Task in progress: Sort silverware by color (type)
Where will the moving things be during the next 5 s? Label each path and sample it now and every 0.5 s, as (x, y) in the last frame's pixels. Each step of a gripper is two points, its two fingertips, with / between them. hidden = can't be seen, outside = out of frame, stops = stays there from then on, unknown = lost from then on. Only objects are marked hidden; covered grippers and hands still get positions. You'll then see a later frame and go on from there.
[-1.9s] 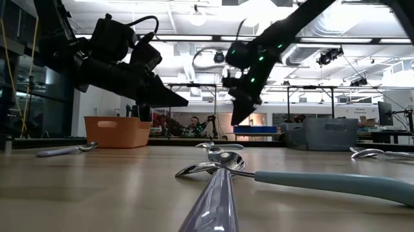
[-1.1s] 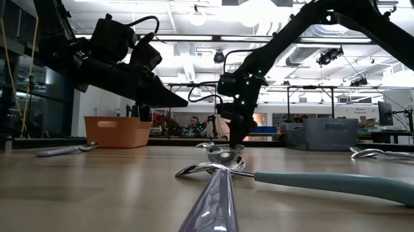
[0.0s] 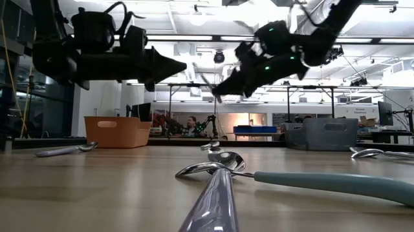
gray-green handled fork: (212, 88) (206, 47) (204, 40) (185, 54) (163, 72) (140, 89) (131, 103) hidden hidden hidden hidden
robot's left gripper: (186, 66)/(186, 66) (202, 45)/(202, 40) (202, 30)/(202, 24) (209, 26)/(209, 25) (205, 34)/(205, 34) (152, 81)/(152, 81) (134, 120)/(134, 120) (131, 129)/(132, 130) (131, 127)/(134, 127) (144, 98)/(144, 98) (156, 80)/(156, 80)
robot's right gripper: (213, 90)/(213, 90) (209, 58)/(209, 58) (209, 58)/(209, 59) (209, 61)/(209, 61) (210, 67)/(211, 68) (212, 73)/(214, 74) (212, 75)/(214, 77) (213, 77)/(214, 78) (213, 78)/(215, 80) (213, 79)/(215, 80) (220, 97)/(223, 98)

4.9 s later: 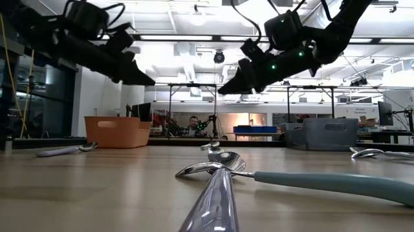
robot's left gripper: (154, 82)/(154, 82) (157, 77)/(157, 76) (155, 82)/(155, 82) (153, 84)/(153, 84) (145, 91)/(144, 91) (134, 85)/(134, 85) (80, 76)/(79, 75) outside outside outside outside
robot's right gripper: (219, 92)/(221, 93) (220, 101)/(223, 102) (217, 99)/(219, 100) (228, 112)/(230, 113) (267, 126)/(266, 126) (273, 114)/(273, 115) (257, 107)/(257, 107) (257, 106)/(257, 106) (258, 102)/(258, 103) (260, 97)/(260, 98) (260, 97)/(260, 97)

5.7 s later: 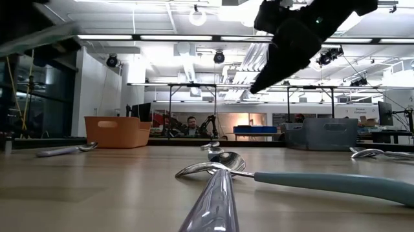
gray handled spoon: (13, 47) (100, 67) (140, 81) (149, 91) (158, 102) (156, 126) (151, 151) (149, 151) (149, 151) (154, 150) (197, 121)
robot's left gripper: outside (116, 69)/(116, 69) (159, 89)/(159, 89) (164, 101)/(164, 100) (166, 100)/(166, 99) (168, 102)/(168, 98) (171, 88)/(169, 83) (133, 72)/(128, 69) (122, 72)/(117, 69) stops
robot's right gripper: (251, 91)/(251, 91) (228, 63)/(228, 62) (203, 73)/(203, 64) (181, 81)/(179, 68) (175, 87)/(174, 81) (180, 95)/(180, 95) (194, 127)/(194, 126) (162, 125)/(165, 124) (155, 152)/(157, 150) (156, 156)/(157, 156) (180, 118)/(180, 118)

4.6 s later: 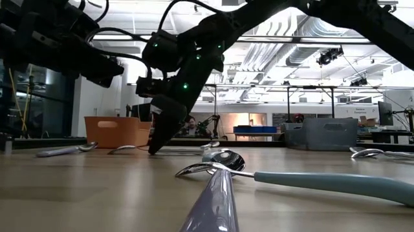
gray handled spoon: (155, 150) (208, 114) (260, 77) (292, 96) (314, 124) (314, 130) hidden hidden hidden hidden hidden
robot's left gripper: (123, 70)/(118, 67) (123, 71)/(117, 68) (118, 72)/(112, 68) (124, 64)/(118, 61) (124, 64)/(119, 61) (124, 64)/(119, 61) (127, 67)/(123, 64) (133, 60)/(130, 58) (138, 64)/(136, 63) (138, 56)/(137, 54) (137, 61)/(135, 59)
robot's right gripper: (157, 156)/(157, 156) (193, 105)/(193, 105) (263, 69)/(263, 69) (308, 108)/(308, 108) (313, 124)/(313, 124) (312, 132)/(312, 132) (313, 136)/(315, 135) (306, 112)/(307, 112) (297, 89)/(297, 89) (320, 89)/(320, 89) (318, 94)/(318, 95)

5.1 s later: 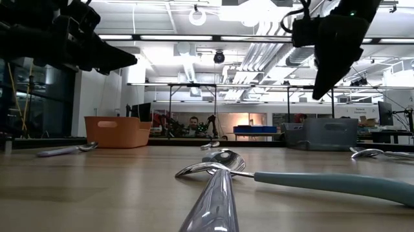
teal handled fork: (303, 180) (303, 180) (303, 180) (303, 180) (303, 180) (303, 180) (303, 180) (297, 178) (292, 175) (287, 173) (284, 171)
robot's left gripper: (137, 61)/(135, 59) (137, 62)/(135, 60) (137, 62)/(135, 60) (135, 71)/(133, 69) (134, 72)/(132, 71) (133, 76)/(131, 75) (133, 78)/(131, 77) (132, 80)/(130, 79) (131, 82)/(129, 81) stops
robot's right gripper: (314, 98)/(314, 99) (306, 103)/(306, 109) (308, 85)/(307, 96) (300, 81)/(297, 92) (312, 83)/(312, 95) (314, 110)/(312, 120) (290, 119)/(291, 130) (306, 172)/(303, 174) (323, 181)/(317, 177) (322, 180)/(318, 178) (312, 174)/(310, 174)

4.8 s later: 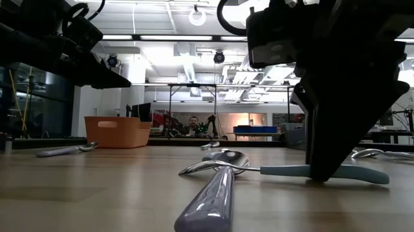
teal handled fork: (285, 171) (264, 131) (213, 104) (181, 88) (169, 61) (170, 53) (171, 45) (171, 37) (168, 38) (151, 62) hidden
robot's left gripper: (130, 84)/(128, 83) (130, 84)/(128, 83) (128, 88)/(125, 86) (129, 87)/(126, 86) (136, 65)/(130, 59) (142, 40)/(135, 30) (164, 29)/(161, 19) (176, 24)/(175, 18) (176, 20)/(176, 20) (161, 47)/(161, 47) (134, 86)/(134, 86)
robot's right gripper: (317, 179)/(315, 178) (294, 131)/(292, 132) (233, 106)/(233, 106) (185, 115)/(185, 115) (175, 73)/(176, 73) (174, 55)/(175, 55) (174, 52)/(175, 52) (173, 50)/(174, 50) (173, 48)/(174, 50) (176, 65)/(180, 68) (192, 73)/(193, 73)

